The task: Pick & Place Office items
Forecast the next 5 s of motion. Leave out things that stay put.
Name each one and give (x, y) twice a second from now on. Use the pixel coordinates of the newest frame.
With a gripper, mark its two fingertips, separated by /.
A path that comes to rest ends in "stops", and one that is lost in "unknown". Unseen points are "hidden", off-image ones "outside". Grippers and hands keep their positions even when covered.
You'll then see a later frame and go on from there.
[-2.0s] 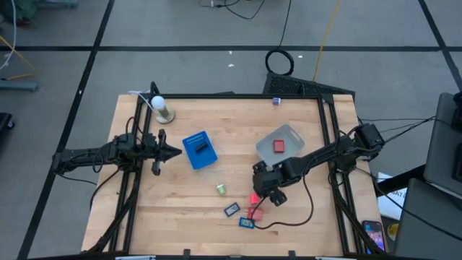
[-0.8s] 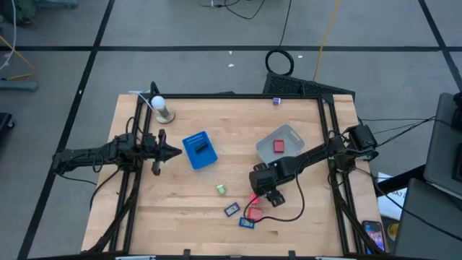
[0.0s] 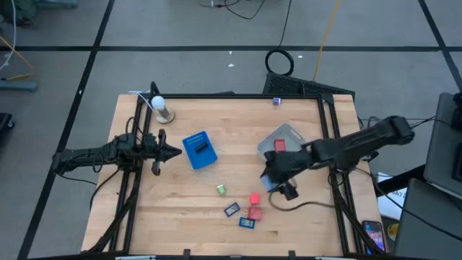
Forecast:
light blue box: (268, 182) (287, 165) (295, 159) (295, 158) (295, 155) (292, 148) (288, 140) hidden hidden hidden hidden
robot's right gripper: (267, 190)/(261, 177) (287, 173)/(282, 158) (295, 165)/(292, 150) (295, 166)/(293, 151) (293, 166)/(292, 152) (293, 156)/(294, 142) (282, 142)/(287, 129) (280, 142)/(286, 131) (279, 146)/(283, 135) stops

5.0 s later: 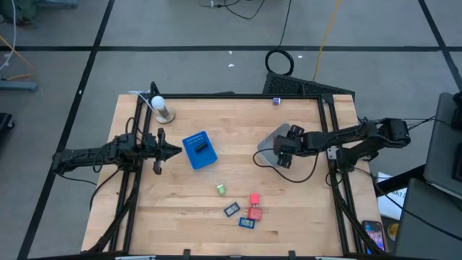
robot's left gripper: (182, 150)/(182, 151) (182, 150)/(182, 151) (182, 150)/(182, 151) (182, 148)/(182, 149) (185, 149)/(185, 151) (186, 150)/(186, 152) (186, 150)/(186, 152) (188, 149)/(188, 151) (213, 168)/(213, 169) (234, 187)/(228, 195) (243, 199)/(228, 212)
robot's right gripper: (279, 149)/(284, 138) (279, 148)/(284, 136) (274, 145)/(275, 142) (285, 144)/(285, 144) (288, 144)/(288, 144) (286, 143)/(286, 143) (286, 144)/(286, 144) (286, 144)/(286, 144) (285, 145)/(285, 145) stops

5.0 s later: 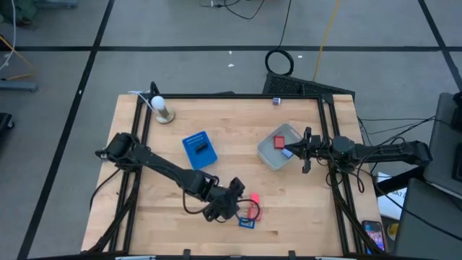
dark blue labelled box: hidden hidden hidden hidden hidden hidden (210, 177) (196, 163) (190, 157) (188, 151) (187, 144)
robot's left gripper: (243, 199)/(228, 212) (244, 209)/(228, 222) (240, 205)/(224, 217) (239, 207)/(223, 217) (235, 209)/(224, 216) (238, 208)/(226, 216) (215, 171)/(204, 184) (200, 157)/(192, 171) (191, 150)/(187, 165) (189, 147)/(187, 161) (188, 138)/(189, 152)

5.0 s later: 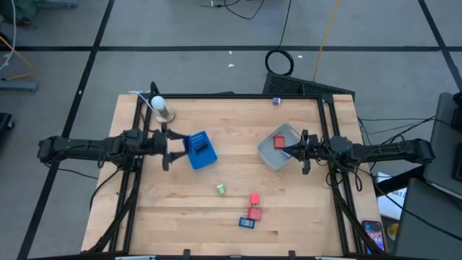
dark blue labelled box: (187, 144) (195, 140) hidden hidden hidden hidden hidden (204, 156) stops
robot's left gripper: (188, 138)/(189, 152) (194, 134)/(198, 146) (202, 143)/(204, 156) (203, 146)/(205, 159) (204, 145)/(205, 161) (199, 136)/(200, 151) (176, 131)/(176, 132) (176, 141)/(176, 141) (182, 148)/(182, 148) (184, 151)/(184, 151) (185, 151)/(185, 152)

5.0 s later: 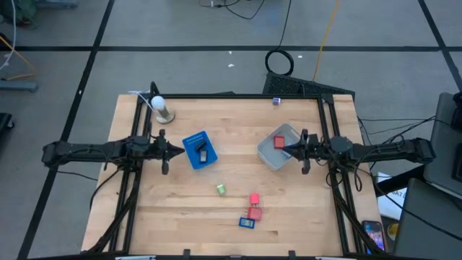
small bright pink block: (254, 199) (254, 199) (254, 199) (254, 199) (254, 199) (254, 199) (254, 198) (254, 196) (263, 185) (285, 155) (291, 151)
robot's right gripper: (283, 150)/(283, 150) (276, 161)/(276, 161) (256, 186)/(255, 177) (253, 203)/(252, 187) (252, 204)/(252, 189) (251, 204)/(251, 189) (251, 203)/(251, 190) (251, 200)/(250, 192) (263, 189)/(262, 179) (286, 159)/(286, 150) (293, 154)/(293, 146)

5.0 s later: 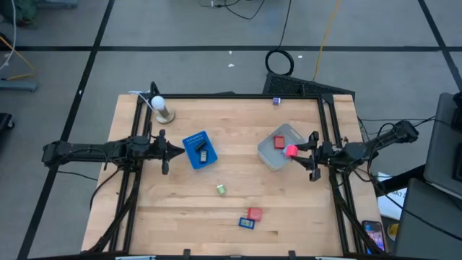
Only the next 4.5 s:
small bright pink block: (291, 151) (292, 146) hidden hidden hidden hidden (282, 152) stops
robot's right gripper: (293, 154)/(293, 146) (292, 155)/(292, 147) (288, 139)/(292, 133) (284, 143)/(288, 137) (284, 145)/(288, 140) (282, 148)/(286, 142) (278, 153)/(282, 145) (274, 152)/(280, 142) (280, 144)/(283, 135) (294, 141)/(294, 141)

